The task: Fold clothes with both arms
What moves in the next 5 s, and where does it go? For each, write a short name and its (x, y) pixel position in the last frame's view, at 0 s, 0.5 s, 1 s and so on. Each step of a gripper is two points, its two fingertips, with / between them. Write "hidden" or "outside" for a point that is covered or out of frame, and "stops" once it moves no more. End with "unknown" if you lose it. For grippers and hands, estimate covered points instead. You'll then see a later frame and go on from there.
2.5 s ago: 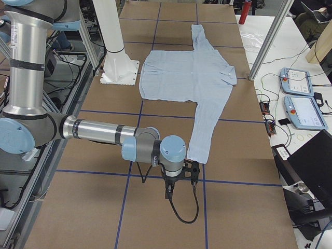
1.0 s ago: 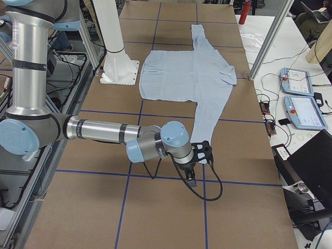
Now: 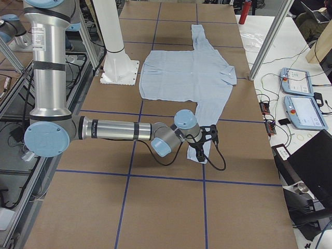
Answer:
robot's right gripper: (201, 143)/(203, 159) (202, 151)/(203, 164) (208, 154)/(208, 164) (207, 157)/(208, 166) (207, 157)/(207, 166) (206, 158)/(206, 165) (206, 159)/(206, 164) (208, 157)/(208, 157) (215, 137)/(215, 137) (217, 104)/(217, 104) (213, 74)/(213, 74)

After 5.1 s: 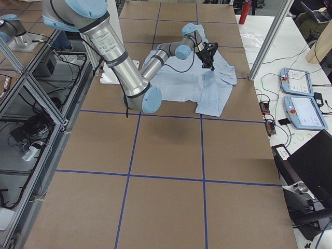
robot's left gripper: outside outside outside outside outside (203, 2)/(199, 6) (200, 16)/(199, 18) (197, 23)/(197, 25) (195, 23)/(195, 26) stops
robot's right gripper: (213, 71)/(213, 71) (212, 55)/(212, 55) (209, 50)/(209, 50) (208, 46)/(207, 48) (216, 40)/(214, 48) (222, 55)/(222, 65) (223, 72)/(226, 83) (220, 79)/(224, 91) (220, 81)/(223, 93) stops

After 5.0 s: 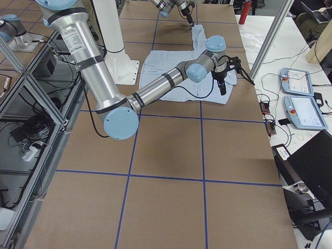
robot's left gripper: (193, 25)/(193, 27) (193, 25)/(193, 27) (193, 26)/(193, 26) (197, 28)/(197, 28) (206, 28)/(206, 28) (207, 40)/(207, 40) (203, 53)/(203, 53) (199, 61)/(199, 61) (193, 71)/(193, 71) (191, 74)/(188, 75) (186, 62)/(181, 64)
robot's right gripper: (219, 82)/(223, 94) (219, 82)/(223, 94) (219, 82)/(223, 94) (219, 82)/(223, 94) (219, 81)/(223, 93) (219, 80)/(222, 93) (218, 80)/(222, 93) (218, 80)/(221, 93) (218, 80)/(221, 93) (217, 79)/(220, 91) (198, 68)/(198, 80)

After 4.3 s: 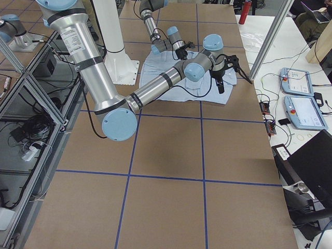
robot's left gripper: (191, 74)/(190, 74) (189, 69)/(184, 71) (182, 55)/(177, 58) (168, 51)/(165, 55) (158, 49)/(157, 54) (156, 49)/(155, 54) (155, 51)/(155, 54) stops
robot's right gripper: (218, 80)/(221, 93) (209, 73)/(211, 85) (181, 68)/(181, 79) (162, 80)/(160, 90) (159, 81)/(157, 91) (159, 81)/(157, 91) (159, 81)/(157, 91) (159, 81)/(157, 92) (158, 84)/(156, 95) (153, 89)/(151, 100) (150, 93)/(149, 100)

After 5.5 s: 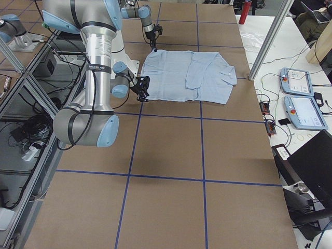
light blue shirt: (188, 77) (188, 77) (188, 77) (188, 77) (184, 74) (180, 72) (177, 70) (182, 72) (188, 74) (191, 76) (192, 77)
robot's left gripper: (156, 52)/(156, 52) (156, 52)/(156, 52) (156, 52)/(156, 52) (156, 52)/(156, 52) (156, 51)/(156, 51) (151, 41)/(151, 41) (145, 28)/(145, 28) (169, 35)/(169, 35) (191, 33)/(191, 33) (199, 39)/(199, 39) (204, 46)/(204, 46)
robot's right gripper: (149, 96)/(148, 102) (149, 96)/(148, 102) (148, 95)/(147, 100) (147, 96)/(147, 98) (146, 96)/(146, 96) (140, 81)/(140, 81) (136, 67)/(136, 67) (155, 67)/(155, 67) (179, 68)/(179, 68) (198, 80)/(198, 80) (204, 90)/(204, 90)

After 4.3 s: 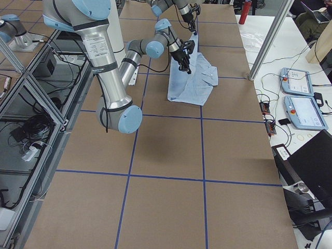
robot's left gripper: (196, 35)/(196, 35) (202, 43)/(202, 43) (206, 49)/(206, 49) (208, 51)/(208, 51) (208, 52)/(208, 52) (205, 49)/(204, 53) (192, 48)/(190, 52) (184, 49)/(183, 53) (180, 52)/(178, 56) stops
robot's right gripper: (190, 74)/(190, 74) (202, 85)/(202, 85) (206, 92)/(206, 92) (208, 94)/(208, 94) (207, 95)/(206, 97) (205, 87)/(204, 95) (203, 81)/(201, 91) stops

